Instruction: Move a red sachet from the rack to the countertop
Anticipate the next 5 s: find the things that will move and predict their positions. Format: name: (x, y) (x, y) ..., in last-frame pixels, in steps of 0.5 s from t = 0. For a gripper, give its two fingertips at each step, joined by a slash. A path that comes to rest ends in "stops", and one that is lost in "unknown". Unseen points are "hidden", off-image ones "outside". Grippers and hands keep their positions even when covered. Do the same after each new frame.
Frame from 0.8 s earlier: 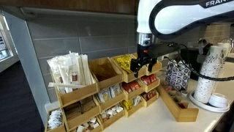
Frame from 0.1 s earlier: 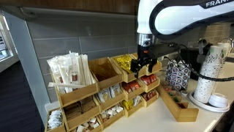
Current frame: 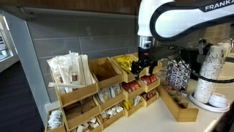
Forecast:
gripper: (150, 74)/(138, 79) (155, 82)/(145, 89) (154, 83)/(145, 89) (154, 82)/(145, 88) (155, 82)/(146, 86) (152, 82)/(145, 85) (149, 83)/(147, 84) (151, 82)/(146, 84) (149, 81)/(144, 83) (147, 81)/(147, 81) (149, 80)/(149, 80)

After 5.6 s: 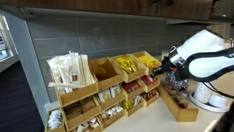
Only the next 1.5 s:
red sachet: (152, 80) (156, 92) (161, 105) (158, 120)
gripper: (151, 77)/(151, 77) (157, 87)/(157, 87) (162, 98)/(162, 98) (162, 102)/(160, 104)

